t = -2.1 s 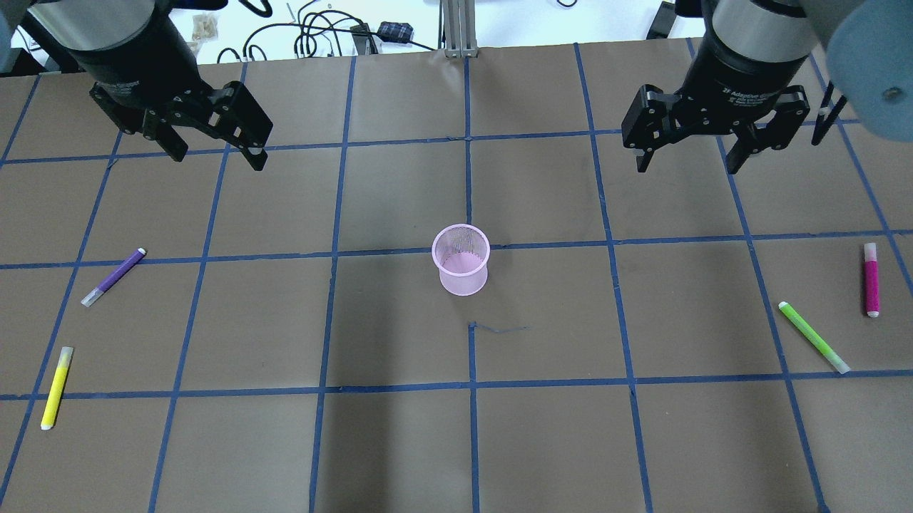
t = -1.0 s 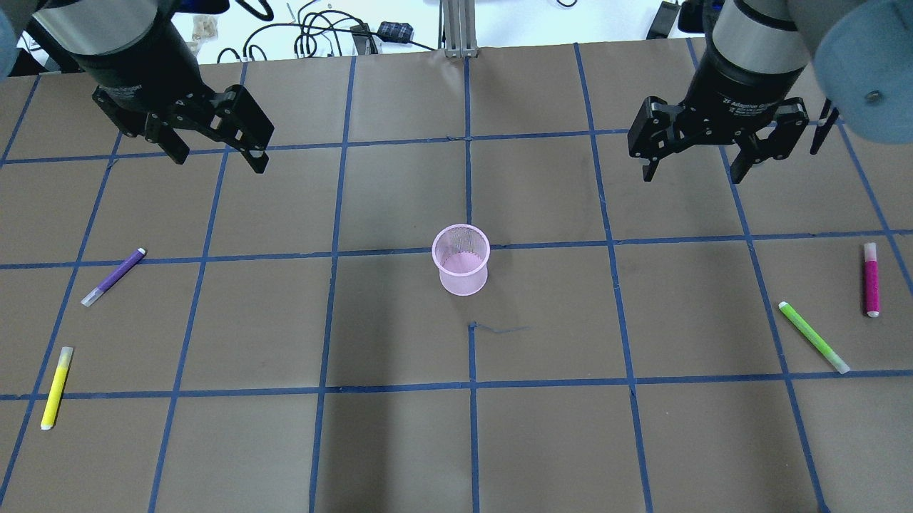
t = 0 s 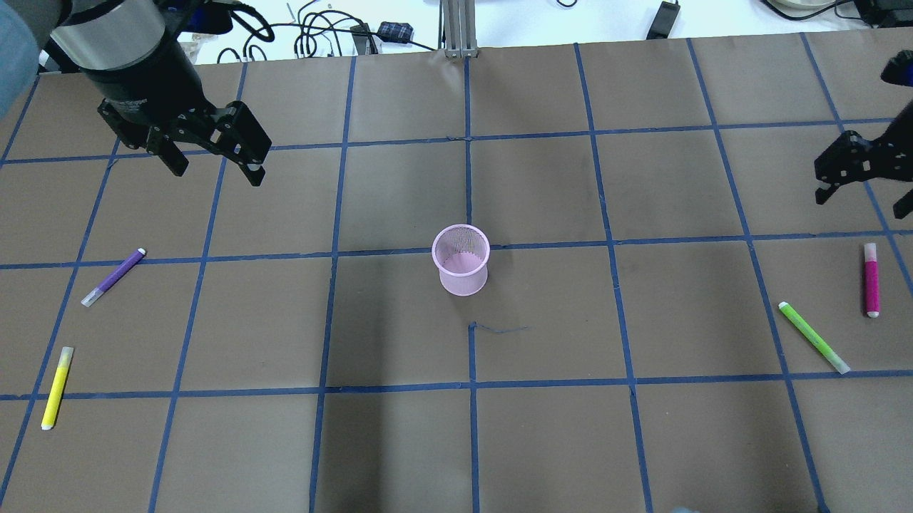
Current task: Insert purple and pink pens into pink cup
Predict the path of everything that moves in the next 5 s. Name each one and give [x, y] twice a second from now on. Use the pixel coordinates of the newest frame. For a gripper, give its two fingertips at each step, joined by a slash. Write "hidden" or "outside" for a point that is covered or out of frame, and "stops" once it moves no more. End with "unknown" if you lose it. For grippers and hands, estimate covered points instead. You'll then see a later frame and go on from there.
purple pen: [114, 276] [114, 276] [114, 276] [114, 276] [114, 276] [114, 276] [114, 276] [114, 276] [113, 276] [112, 269] [115, 257]
pink pen: [872, 279] [872, 279] [872, 279] [872, 279] [872, 279] [872, 279] [870, 280] [868, 281] [875, 270] [830, 246] [717, 215]
robot's left gripper: [187, 171]/[258, 179] [151, 202]/[214, 211] [108, 215]/[160, 232] [101, 221]/[143, 243] [113, 224]/[143, 249] [117, 237]/[140, 265] [123, 242]/[144, 269] [125, 245]/[144, 268] [131, 252]/[142, 265] [134, 253]/[138, 259] [135, 238]/[139, 243]
robot's right gripper: [817, 197]/[890, 210] [862, 236]/outside [858, 258]/outside [845, 273]/[903, 297] [844, 282]/[898, 303] [847, 288]/[888, 303] [847, 290]/[885, 305] [853, 296]/[873, 304] [866, 292]/[877, 296] [852, 254]/[863, 258] [727, 219]/[738, 224]

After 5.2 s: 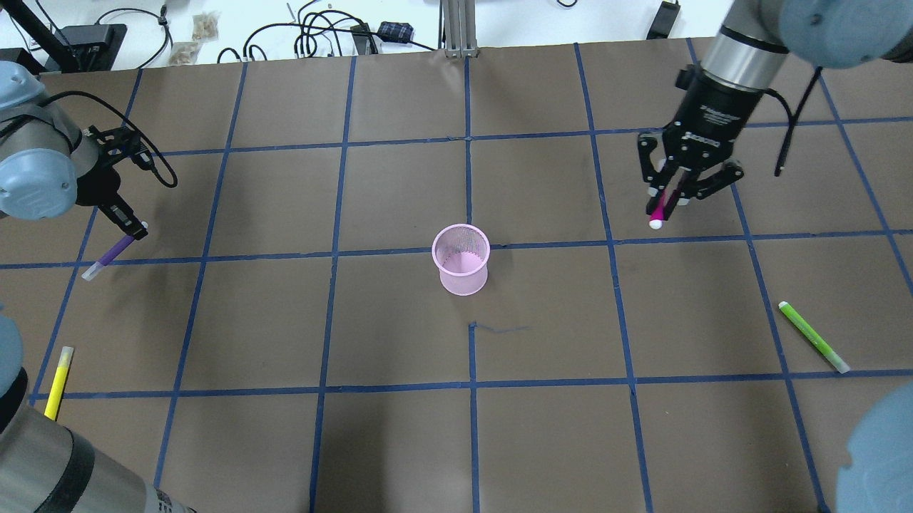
purple pen: [116, 251] [123, 244] [137, 241] [152, 237] [163, 235] [164, 235] [184, 226] [271, 197] [368, 172] [427, 177] [454, 207]
pink pen: [665, 201] [518, 227] [472, 239] [446, 249] [451, 257] [459, 250] stops
robot's left gripper: [137, 231]/[142, 236] [144, 222]/[149, 227] [153, 222]/[159, 227] [174, 213]/[179, 218] [181, 211]/[187, 216] [182, 212]/[188, 217] [193, 205]/[198, 210] [284, 168]/[291, 172] [382, 135]/[390, 139] [444, 132]/[454, 134] [455, 172]/[465, 174]
robot's right gripper: [650, 214]/[661, 218] [502, 241]/[513, 245] [440, 252]/[449, 259] [422, 261]/[430, 269] [428, 270]/[435, 278] [428, 259]/[451, 283] [483, 199]/[526, 246] [604, 170]/[665, 202] [681, 151]/[757, 169] [638, 138]/[714, 150] [631, 132]/[708, 143]

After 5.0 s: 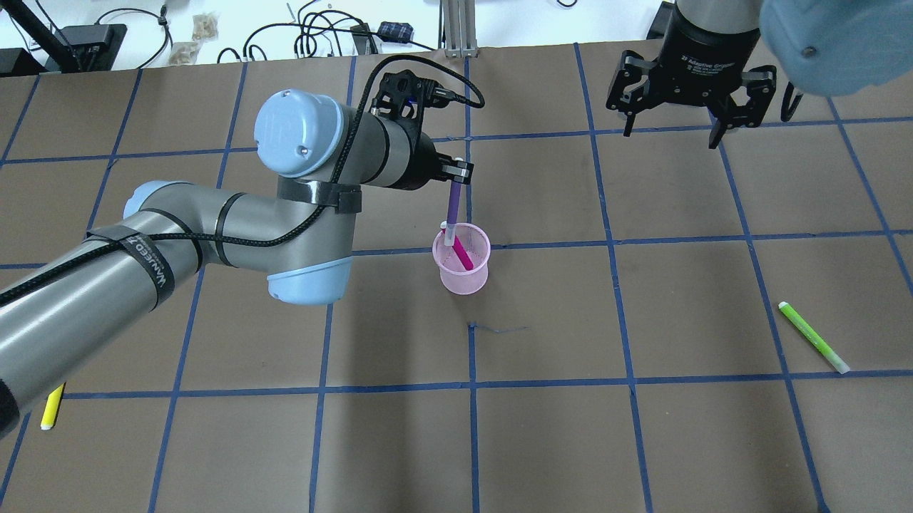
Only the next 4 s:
purple pen: [454, 205] [460, 221] [466, 236] [473, 247] [472, 255] stops
robot's left gripper: [455, 170]/[465, 172] [463, 185]/[472, 187] [467, 202]/[477, 204] [459, 207]/[478, 212] [432, 184]/[475, 194] [338, 158]/[391, 164] [231, 164]/[299, 171] [220, 166]/[290, 172] [213, 167]/[283, 173]
robot's right gripper: [631, 132]/[708, 144] [631, 139]/[710, 150] [630, 141]/[710, 151] [614, 143]/[692, 147] [613, 142]/[691, 146] [617, 146]/[695, 148] [627, 151]/[704, 151] stops

